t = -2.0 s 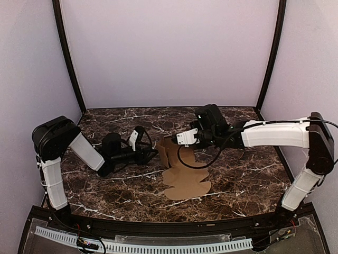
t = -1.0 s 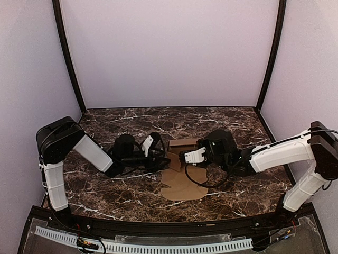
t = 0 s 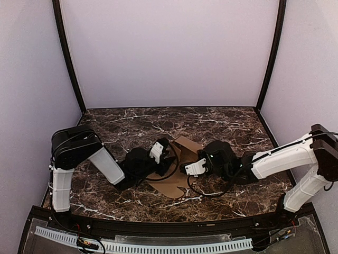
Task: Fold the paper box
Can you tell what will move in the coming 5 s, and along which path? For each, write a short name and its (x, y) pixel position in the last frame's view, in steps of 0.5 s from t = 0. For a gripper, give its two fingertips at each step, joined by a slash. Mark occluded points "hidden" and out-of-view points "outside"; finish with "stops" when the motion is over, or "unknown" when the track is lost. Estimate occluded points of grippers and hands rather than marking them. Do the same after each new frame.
brown cardboard box: (177, 167) (177, 165) (177, 162) (179, 159) (181, 158) (182, 158) (183, 158) (176, 161) (176, 169) (175, 175) (174, 177)
robot's left gripper: (169, 152)/(175, 157) (167, 151)/(174, 156) (164, 145)/(173, 153) (180, 142)/(185, 149) (183, 144)/(186, 148) (181, 146)/(186, 151) (171, 151)/(176, 157) (145, 139)/(153, 146) (134, 144)/(145, 150) (138, 145)/(150, 151) (143, 148)/(153, 152)
robot's right gripper: (199, 154)/(199, 151) (198, 157)/(197, 153) (198, 157)/(196, 153) (197, 157)/(196, 153) (196, 157)/(195, 154) (195, 159)/(194, 157) (192, 158)/(191, 157) (185, 157)/(185, 157) (190, 164)/(190, 164) (196, 167)/(192, 160) (201, 126)/(205, 111)

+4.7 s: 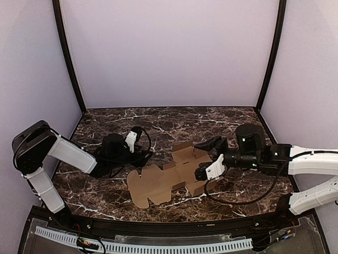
brown cardboard box: (174, 177) (174, 177) (175, 176) (176, 176) (178, 166) (181, 155) (189, 168) (189, 168) (188, 162) (187, 165) (185, 166)
robot's left gripper: (141, 147)/(152, 153) (144, 143)/(153, 147) (156, 166)/(163, 170) (160, 180)/(164, 182) (149, 169)/(156, 172) (120, 145)/(136, 150) (128, 154)/(141, 159) (153, 148)/(164, 156) (156, 147)/(168, 156) (161, 151)/(170, 163) (163, 146)/(173, 157)
robot's right gripper: (200, 163)/(195, 145) (222, 147)/(227, 141) (221, 170)/(224, 170) (216, 176)/(218, 178) (213, 148)/(213, 148) (205, 128)/(205, 128) (202, 141)/(202, 140) (194, 126)/(194, 125) (195, 127)/(195, 127) (196, 131)/(196, 131) (196, 133)/(196, 133)

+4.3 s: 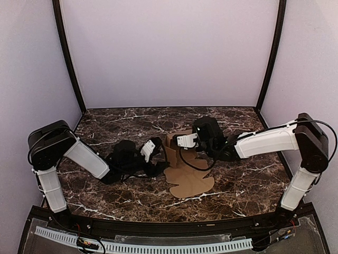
brown cardboard box: (188, 164) (186, 165) (183, 166) (175, 166) (173, 165) (170, 164) (169, 163) (169, 165) (168, 167) (166, 166) (165, 164)
robot's left gripper: (160, 152)/(169, 163) (162, 147)/(171, 159) (164, 147)/(174, 156) (158, 143)/(170, 152) (159, 147)/(169, 155) (152, 145)/(163, 153) (159, 144)/(169, 152) (162, 147)/(171, 157) (156, 150)/(165, 160) (159, 148)/(167, 158) (158, 143)/(164, 148)
robot's right gripper: (196, 130)/(196, 130) (196, 133)/(196, 133) (198, 137)/(198, 137) (197, 140)/(197, 138) (195, 142)/(195, 141) (193, 142)/(193, 142) (192, 142)/(192, 142) (190, 144)/(190, 143) (190, 143)/(190, 143) (189, 144)/(189, 144) (187, 148)/(187, 147)

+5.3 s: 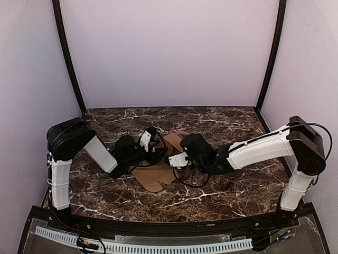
brown cardboard box: (164, 162) (164, 162) (165, 163) (167, 163) (169, 164) (171, 165) stops
robot's left gripper: (158, 142)/(167, 148) (163, 143)/(168, 148) (164, 144)/(166, 146) (164, 144)/(165, 145) (164, 145)/(166, 147) (170, 147)/(172, 149) (173, 144)/(175, 147) (176, 144)/(176, 144) (173, 144)/(179, 150) (164, 143)/(174, 153) (165, 139)/(173, 152)
robot's right gripper: (187, 149)/(187, 148) (186, 149)/(186, 149) (184, 151)/(184, 150) (191, 157)/(190, 149) (190, 131)/(192, 123) (183, 141)/(186, 139) (182, 145)/(184, 144) (183, 144)/(185, 144) (183, 145)/(185, 145) (188, 140)/(191, 140) (213, 150)/(216, 144)

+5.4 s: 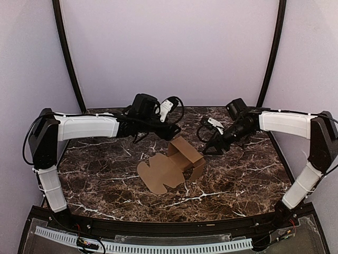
brown cardboard box: (173, 165) (171, 165) (168, 165) (169, 164) (170, 163) (170, 163) (170, 161) (169, 157) (170, 160) (171, 160) (167, 154)
robot's left gripper: (168, 121)/(180, 131) (167, 136)/(178, 142) (165, 138)/(176, 143) (159, 147)/(173, 149) (176, 156)/(186, 154) (183, 158)/(190, 155) (185, 157)/(188, 156) (183, 157)/(188, 155) (185, 161)/(191, 158) (187, 160)/(189, 159) (184, 156)/(184, 156)
robot's right gripper: (203, 153)/(207, 146) (194, 154)/(198, 145) (193, 156)/(196, 146) (194, 160)/(197, 150) (193, 164)/(195, 155) (193, 164)/(196, 156) (195, 165)/(198, 157) (196, 164)/(199, 156) (195, 163)/(198, 156) (195, 162)/(199, 156) (197, 161)/(200, 154)

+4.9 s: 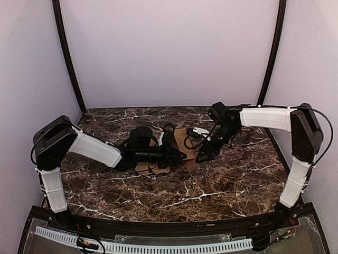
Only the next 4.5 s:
brown cardboard box: (167, 153) (165, 157) (163, 156) (160, 157) (156, 157) (153, 157) (153, 157) (153, 157) (150, 154) (149, 153)
robot's left gripper: (185, 157)/(186, 156) (181, 158)/(181, 157) (177, 156)/(178, 156) (170, 154)/(171, 154) (163, 154)/(169, 155) (156, 157)/(165, 160) (140, 114)/(154, 115) (153, 138)/(163, 139) (140, 144)/(151, 143) (146, 123)/(159, 123)
robot's right gripper: (197, 162)/(200, 155) (195, 160)/(197, 155) (194, 161)/(196, 155) (195, 165)/(198, 159) (184, 161)/(188, 153) (182, 159)/(186, 151) (184, 164)/(187, 156) (176, 166)/(179, 158) (173, 162)/(177, 154) (174, 161)/(178, 154)

